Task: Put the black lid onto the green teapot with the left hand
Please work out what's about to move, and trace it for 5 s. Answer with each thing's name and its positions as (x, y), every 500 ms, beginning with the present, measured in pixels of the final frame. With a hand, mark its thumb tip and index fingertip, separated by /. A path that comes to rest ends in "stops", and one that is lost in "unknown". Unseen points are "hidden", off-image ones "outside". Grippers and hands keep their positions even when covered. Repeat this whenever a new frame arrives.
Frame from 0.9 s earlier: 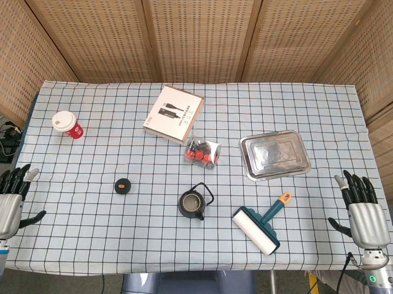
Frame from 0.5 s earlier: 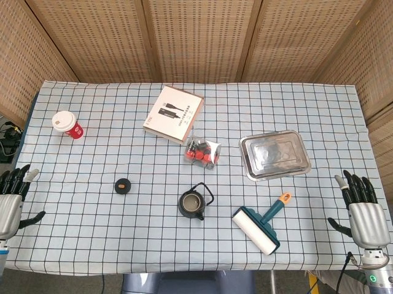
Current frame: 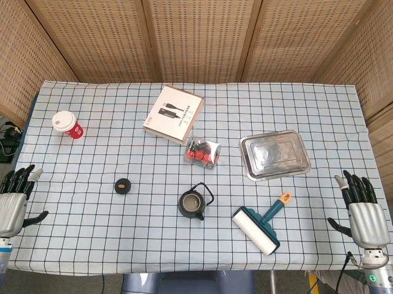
black round lid: (123, 186) (123, 186) (123, 186) (123, 186) (123, 186) (123, 186) (124, 186) (138, 186) (175, 194) (194, 200) (195, 203)
left robot hand: (47, 213)/(41, 170) (70, 204)/(71, 169) (96, 198)/(102, 169) (117, 197)/(123, 170) (121, 197)/(128, 172) (122, 197)/(128, 173) (124, 197)/(130, 173) (138, 197)/(145, 173) (174, 204)/(186, 182) (191, 210)/(206, 189) (191, 212)/(207, 191)
right robot hand: (328, 219)/(336, 176) (327, 219)/(334, 176) (327, 219)/(336, 176) (330, 217)/(341, 174) (331, 217)/(343, 173) (331, 217)/(342, 174) (331, 217)/(343, 174) (333, 216)/(346, 173) (339, 214)/(354, 171) (342, 213)/(359, 170) (342, 213)/(360, 169)

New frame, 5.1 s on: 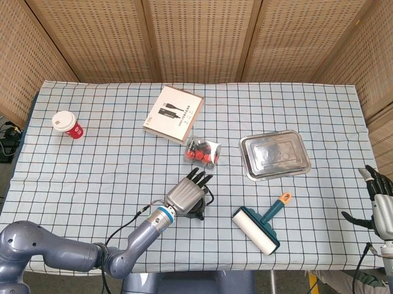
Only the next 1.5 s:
left robot hand: (191, 213)/(206, 190) (186, 212)/(205, 189) (182, 213)/(208, 186) (174, 211)/(199, 184)

